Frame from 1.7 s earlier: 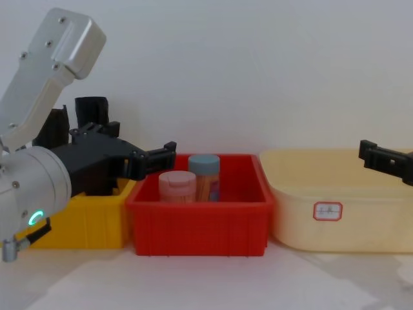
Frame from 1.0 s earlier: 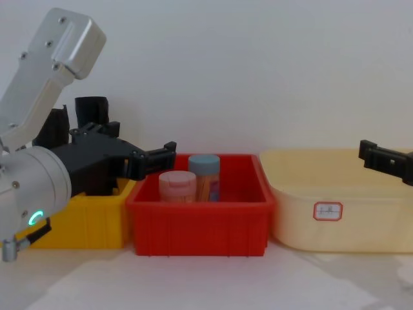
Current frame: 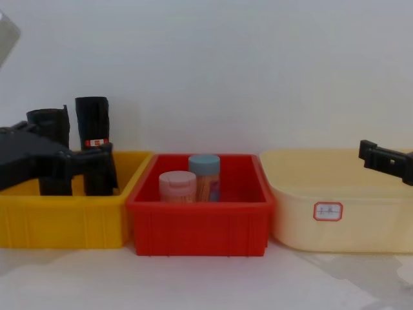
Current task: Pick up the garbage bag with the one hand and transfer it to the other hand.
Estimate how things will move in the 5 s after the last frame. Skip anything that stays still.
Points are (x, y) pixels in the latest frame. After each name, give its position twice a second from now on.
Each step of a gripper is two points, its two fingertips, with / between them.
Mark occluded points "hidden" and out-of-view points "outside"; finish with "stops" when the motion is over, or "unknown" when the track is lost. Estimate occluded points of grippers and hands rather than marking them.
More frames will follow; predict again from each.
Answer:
black garbage bag roll: (52, 166) (52, 166) (52, 166) (53, 166) (52, 166) (53, 165) (53, 163) (67, 144) (117, 88) (185, 34) (227, 37)
robot's left gripper: (56, 125)/(109, 148) (23, 119)/(75, 138) (19, 121)/(68, 137) (27, 123)/(75, 138) (34, 124)/(81, 139) (39, 122)/(80, 137) (47, 125)/(73, 134) (61, 109)/(83, 117) (114, 43)/(135, 49) outside outside
robot's right gripper: (363, 148)/outside (363, 148)/outside (363, 148)/outside (363, 148)/outside (363, 148)/outside (363, 148)/outside (363, 148)/outside (357, 134)/outside (344, 90)/(392, 72) (324, 81)/(362, 58) (325, 99)/(362, 78)

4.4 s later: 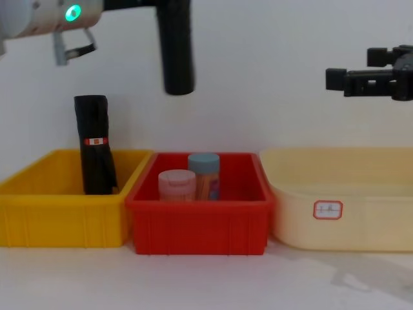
black garbage bag roll: (175, 34) (225, 34) (236, 50) (249, 54) (261, 60) (271, 62) (274, 58) (277, 57) (282, 61) (284, 63) (285, 64)
robot's left gripper: outside outside (227, 2)/(251, 3) (239, 12)/(263, 12) (252, 21)/(276, 20) (260, 23)/(285, 22) (265, 18)/(290, 17) (273, 16)/(300, 14) (277, 20)/(304, 18) stops
robot's right gripper: (326, 79)/(365, 57) (323, 98)/(359, 77) (327, 97)/(368, 80) (310, 102)/(352, 87) (294, 98)/(337, 79) (270, 91)/(313, 72) (249, 94)/(292, 81) (242, 86)/(285, 77) (247, 87)/(290, 80) (248, 92)/(291, 86) (254, 90)/(285, 85)

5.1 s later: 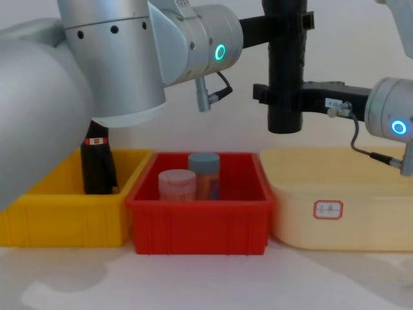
black garbage bag roll: (285, 64) (286, 65) (309, 71) (333, 77) (344, 86) (329, 154) (322, 185) stops
robot's left gripper: (279, 21)/(306, 18) (276, 22)/(312, 18) (263, 23)/(320, 16) (236, 22)/(290, 10) (191, 32)/(241, 19) (135, 50)/(184, 43) (112, 58)/(162, 53) (106, 60)/(156, 55) stops
robot's right gripper: (255, 90)/(284, 85) (259, 91)/(282, 88) (280, 99)/(303, 95) (313, 107)/(335, 102) (328, 116)/(349, 109) (328, 125)/(354, 112) (325, 130)/(361, 112) (308, 132)/(341, 113) (263, 135)/(292, 117) (202, 142)/(229, 126) (173, 148)/(201, 132)

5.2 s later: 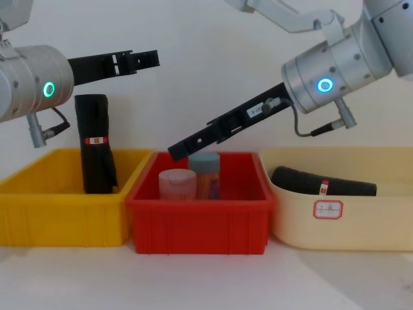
pink-lidded toothpick jar: (177, 201) (177, 201) (177, 201) (177, 201) (177, 200) (176, 199) (207, 157) (246, 119) (314, 98) (297, 143) (282, 180)
robot's right gripper: (170, 155)/(199, 138) (165, 169)/(194, 149) (157, 177)/(186, 158) (157, 186)/(184, 166) (157, 193)/(181, 175) (159, 190)/(177, 176) (177, 152)/(196, 141) (232, 99)/(255, 92) (300, 82)/(326, 76) (314, 85)/(353, 75) (290, 87)/(329, 81)

